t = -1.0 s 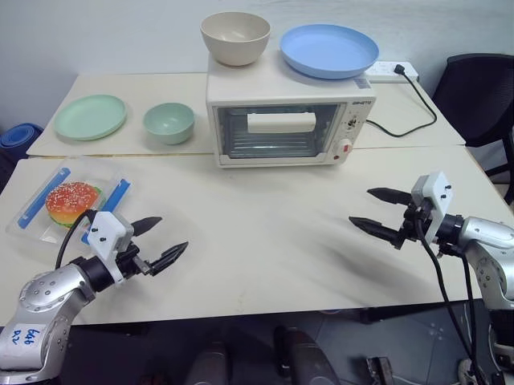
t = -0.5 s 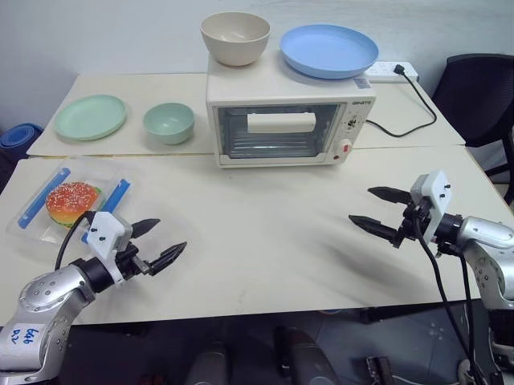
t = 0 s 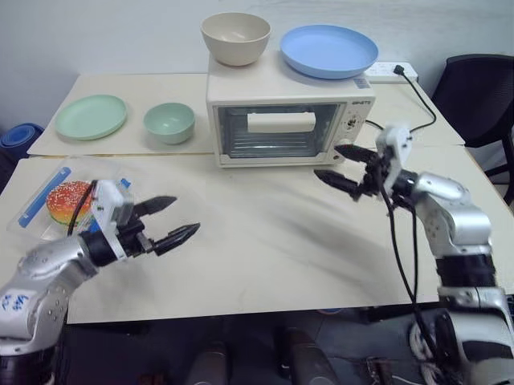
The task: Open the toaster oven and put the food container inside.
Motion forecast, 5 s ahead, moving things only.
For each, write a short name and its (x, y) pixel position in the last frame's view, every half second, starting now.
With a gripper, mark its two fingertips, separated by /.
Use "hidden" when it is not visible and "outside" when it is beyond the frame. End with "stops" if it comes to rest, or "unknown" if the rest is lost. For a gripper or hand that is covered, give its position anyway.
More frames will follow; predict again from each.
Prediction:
glass toaster oven door with white handle: (276, 132) (277, 129) (278, 148) (280, 159) (280, 177) (277, 191) stops
clear food container with blue clips and burger: (72, 204) (72, 204) (72, 204) (72, 204) (72, 204) (72, 204) (72, 204) (72, 203) (71, 204) (80, 202) (148, 170)
left gripper: (177, 198)/(200, 225) (191, 149)/(214, 183) (200, 110)/(213, 126) (226, 141)/(229, 146) (231, 174)/(233, 178) (203, 204)/(206, 207) (108, 208)/(114, 214) (56, 217)/(63, 223) (52, 228)/(58, 233) (58, 225)/(62, 230) (113, 192)/(118, 204)
right gripper: (334, 148)/(313, 172) (307, 125)/(287, 151) (307, 153)/(285, 179) (312, 173)/(291, 199) (334, 202)/(320, 232) (325, 175)/(318, 213) (301, 174)/(299, 213) (293, 176)/(291, 214) (301, 176)/(296, 214) (308, 179)/(301, 216) (322, 184)/(314, 218)

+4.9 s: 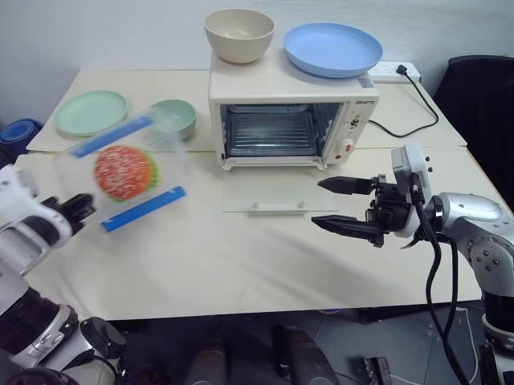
glass toaster oven door with white handle: (277, 191) (277, 191) (277, 191) (277, 191) (277, 191) (277, 191) (277, 191) (277, 191) (275, 186) (273, 138) (271, 130)
clear food container with blue clips and burger: (123, 171) (247, 165) (274, 168) (282, 171) (276, 158) (271, 146) (270, 129) stops
left gripper: (90, 197)/(95, 209) (205, 175)/(210, 186) (217, 160)/(223, 168) (198, 159)/(208, 164) (228, 170)/(234, 174) (258, 182)/(260, 185) (241, 154)/(244, 158) (177, 158)/(186, 179) (154, 144)/(172, 176) (145, 136)/(166, 171) (132, 141)/(153, 174)
right gripper: (317, 184)/(311, 219) (343, 188)/(329, 215) (339, 194)/(326, 215) (322, 204)/(316, 214) (313, 184)/(309, 192) (304, 165)/(302, 169) (294, 160)/(292, 163) (316, 207)/(315, 210) (316, 202)/(315, 205) (348, 142)/(345, 148) (381, 156)/(372, 171)

